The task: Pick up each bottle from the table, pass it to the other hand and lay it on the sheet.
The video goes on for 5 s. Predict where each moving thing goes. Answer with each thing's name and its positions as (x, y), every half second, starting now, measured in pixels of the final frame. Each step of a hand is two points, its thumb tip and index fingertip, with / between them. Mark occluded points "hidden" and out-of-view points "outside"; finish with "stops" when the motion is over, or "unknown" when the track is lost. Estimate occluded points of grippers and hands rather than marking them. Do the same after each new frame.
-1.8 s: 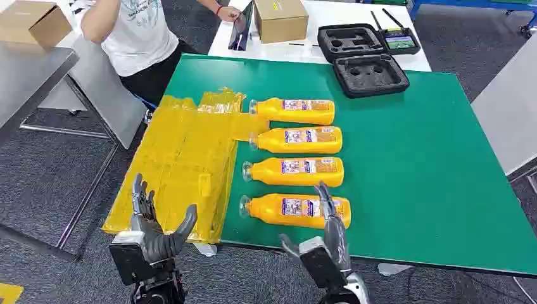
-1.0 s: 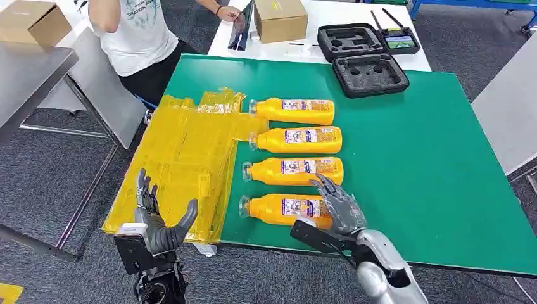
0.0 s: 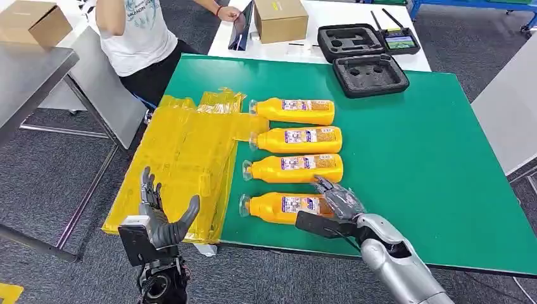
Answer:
orange detergent bottle: (296, 208) (294, 207) (284, 190) (271, 168) (263, 174) (244, 182) (227, 189) (217, 189) (192, 176) (183, 158) (183, 159)
left robot hand: (196, 197)/(148, 168) (198, 197)/(151, 168) (199, 196)/(153, 167) (204, 198)/(163, 164) (217, 201)/(184, 163) (232, 199)/(200, 164) (242, 197)/(221, 161) (234, 197)/(220, 163) (215, 186)/(182, 161) (194, 173)/(179, 143) (188, 175)/(192, 142)
right robot hand: (302, 220)/(313, 177) (304, 222)/(309, 187) (298, 215)/(303, 179) (284, 204)/(296, 162) (271, 211)/(287, 170) (252, 220)/(267, 178) (235, 227)/(248, 183) (234, 232)/(247, 179) (271, 230)/(266, 159) (318, 211)/(284, 138) (327, 196)/(282, 130)
human hand on the right: (240, 12)/(237, 19) (240, 12)/(237, 19) (240, 10)/(237, 18) (220, 19)/(222, 25) (192, 38)/(201, 40) (197, 48)/(206, 51) (200, 56)/(209, 59) stops

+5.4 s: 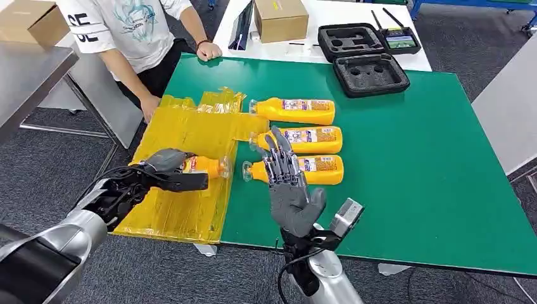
left robot hand: (190, 182)/(193, 155) (190, 186)/(195, 156) (192, 189)/(198, 153) (193, 161)/(184, 120) (164, 142)/(137, 98) (122, 150)/(79, 117) (134, 167)/(88, 150) (154, 169)/(101, 149) (156, 172)/(103, 150) (157, 175)/(105, 153) (159, 179)/(108, 157)
right robot hand: (320, 190)/(274, 128) (314, 188)/(271, 131) (310, 188)/(270, 138) (271, 203)/(262, 143) (246, 211)/(255, 145) (270, 194)/(282, 137) (310, 171)/(325, 129) (305, 175)/(318, 134) (305, 183)/(307, 134) (305, 191)/(301, 146) (305, 196)/(301, 153)

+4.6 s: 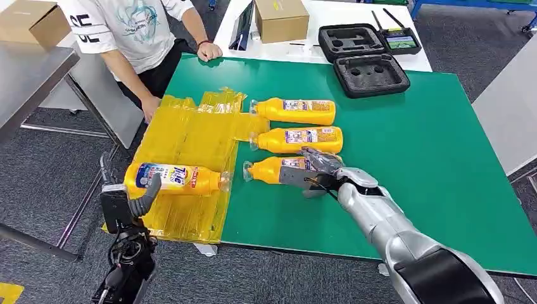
orange detergent bottle: (294, 170) (295, 173) (294, 176) (293, 179) (282, 151) (259, 134) (235, 166) (225, 181) (224, 186) (222, 187) (218, 186)
orange detergent bottle: (298, 139) (298, 139) (298, 139) (298, 139) (298, 139) (298, 139) (298, 139) (298, 139) (301, 146) (313, 177) (312, 197)
orange detergent bottle: (294, 111) (294, 111) (294, 111) (294, 111) (294, 111) (294, 111) (294, 111) (294, 111) (298, 116) (313, 142) (310, 163)
left robot hand: (158, 175)/(106, 154) (159, 180)/(108, 158) (159, 181)/(109, 160) (159, 181)/(109, 160) (164, 184)/(117, 160) (184, 192)/(145, 158) (214, 198)/(181, 156) (229, 198)/(200, 157) (231, 198)/(214, 149) (230, 194)/(212, 158) (226, 191)/(208, 157)
right robot hand: (305, 193)/(300, 149) (305, 197)/(301, 154) (305, 191)/(300, 160) (303, 193)/(298, 161) (291, 173)/(294, 138) (268, 165)/(279, 126) (247, 195)/(253, 156) (237, 208)/(240, 169) (236, 212)/(239, 174) (236, 214)/(241, 173) (245, 204)/(245, 162)
human hand on the left: (160, 102)/(154, 118) (160, 102)/(154, 118) (160, 102)/(154, 118) (160, 102)/(154, 118) (160, 102)/(154, 118) (160, 102)/(154, 118) (160, 102)/(154, 118) (188, 104)/(183, 119) (252, 120)/(249, 133) (270, 158)/(263, 174) (183, 148)/(179, 166)
human hand on the right: (200, 56)/(208, 60) (200, 56)/(208, 60) (200, 56)/(208, 60) (200, 56)/(208, 60) (200, 56)/(208, 60) (200, 56)/(208, 60) (200, 56)/(208, 60) (209, 69)/(223, 69) (236, 102)/(260, 98) (262, 142)/(281, 145) (256, 162)/(276, 168)

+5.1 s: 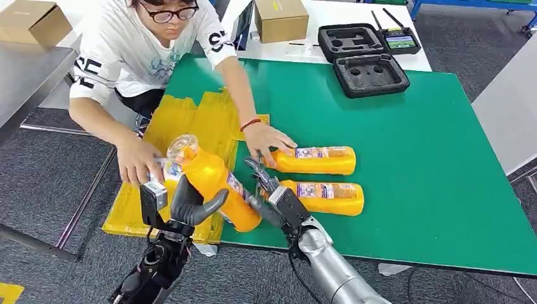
orange detergent bottle: (177, 175) (185, 105) (190, 98) stops
orange detergent bottle: (217, 185) (204, 179) (157, 139) (162, 148) (162, 162) (161, 174) (162, 178) stops
left robot hand: (225, 191)/(207, 156) (211, 183)/(188, 151) (170, 152)/(139, 118) (173, 163)/(169, 130) (175, 177)/(181, 147) (175, 188)/(182, 160) (177, 193)/(188, 163) (180, 196)/(199, 160) (155, 174)/(152, 142) (129, 151)/(104, 124) (128, 157)/(92, 131)
right robot hand: (249, 199)/(248, 160) (273, 202)/(256, 152) (336, 188)/(294, 130) (331, 189)/(301, 123) (299, 200)/(296, 126) (264, 209)/(284, 131) (255, 205)/(274, 132) (245, 206)/(266, 136) (243, 205)/(263, 137) (241, 204)/(261, 138) (262, 209)/(274, 147)
human hand on the left: (163, 157)/(161, 181) (169, 95)/(170, 110) (151, 62)/(154, 75) (150, 91)/(149, 105) (150, 109)/(146, 126) (153, 109)/(148, 127) (158, 98)/(155, 114) (161, 92)/(159, 106) (160, 94)/(157, 109) (158, 95)/(155, 113) (152, 110)/(146, 127)
human hand on the right: (255, 160)/(274, 165) (246, 149)/(270, 151) (184, 72)/(191, 76) (184, 56)/(191, 60) (205, 28)/(213, 28) (231, 10)/(239, 5) (239, 15)/(248, 8) stops

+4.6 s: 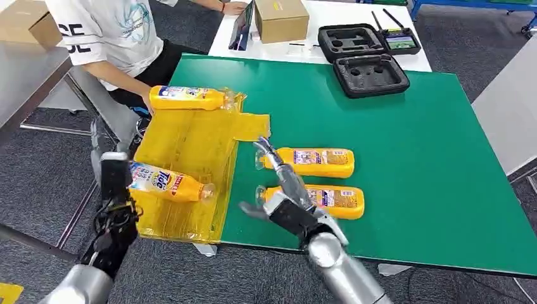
orange detergent bottle: (160, 182) (160, 182) (160, 182) (160, 182) (162, 171) (176, 129) stops
orange detergent bottle: (311, 200) (311, 200) (311, 199) (311, 199) (306, 197) (279, 192) (259, 175) (242, 184) (225, 189) (224, 193) (221, 200)
left robot hand: (124, 147)/(95, 120) (129, 160)/(91, 134) (134, 173)/(87, 148) (139, 183)/(84, 160) (141, 185)/(87, 161) (147, 186)/(95, 162) (166, 191)/(122, 158) (198, 205)/(167, 158) (215, 210)/(191, 163) (221, 207)/(202, 160) (225, 204)/(213, 155)
right robot hand: (241, 204)/(260, 138) (267, 210)/(278, 150) (294, 215)/(295, 162) (315, 219)/(310, 173) (309, 217)/(308, 179) (293, 215)/(287, 176) (268, 206)/(273, 162) (252, 214)/(259, 171) (238, 219)/(243, 176) (235, 221)/(241, 180) (233, 227)/(238, 186)
human hand on the left: (158, 96)/(154, 113) (150, 114)/(144, 131) (143, 132)/(133, 148) (136, 148)/(123, 164) (137, 147)/(122, 163) (140, 111)/(133, 129) (132, 92)/(125, 109) outside outside (161, 86)/(158, 101) (159, 92)/(157, 106)

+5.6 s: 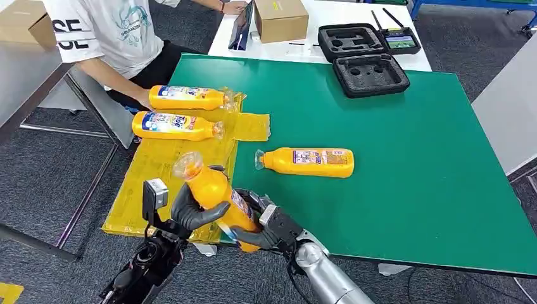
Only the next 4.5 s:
orange detergent bottle: (220, 202) (198, 177) (168, 147) (153, 135) (163, 154) (177, 171) (182, 180) (185, 184) stops
left robot hand: (227, 204)/(223, 168) (209, 177)/(188, 147) (179, 154)/(157, 120) (165, 148)/(153, 112) (179, 167)/(186, 136) (194, 189)/(206, 159) (199, 200)/(212, 170) (204, 202)/(223, 168) (202, 185)/(207, 143) (199, 164)/(184, 113)
right robot hand: (232, 229)/(237, 190) (239, 217)/(242, 167) (283, 204)/(260, 147) (320, 194)/(278, 133) (334, 188)/(293, 128) (337, 187)/(295, 129) (330, 182)/(288, 128) (323, 178)/(283, 128) (316, 178)/(277, 131) (309, 179)/(271, 136)
human hand on the left: (158, 94)/(156, 107) (158, 94)/(156, 107) (157, 95)/(155, 108) (156, 95)/(154, 109) (156, 95)/(154, 109) (156, 95)/(154, 109) (157, 96)/(155, 111) (158, 96)/(155, 111) (157, 104)/(151, 122) (156, 115)/(145, 135)

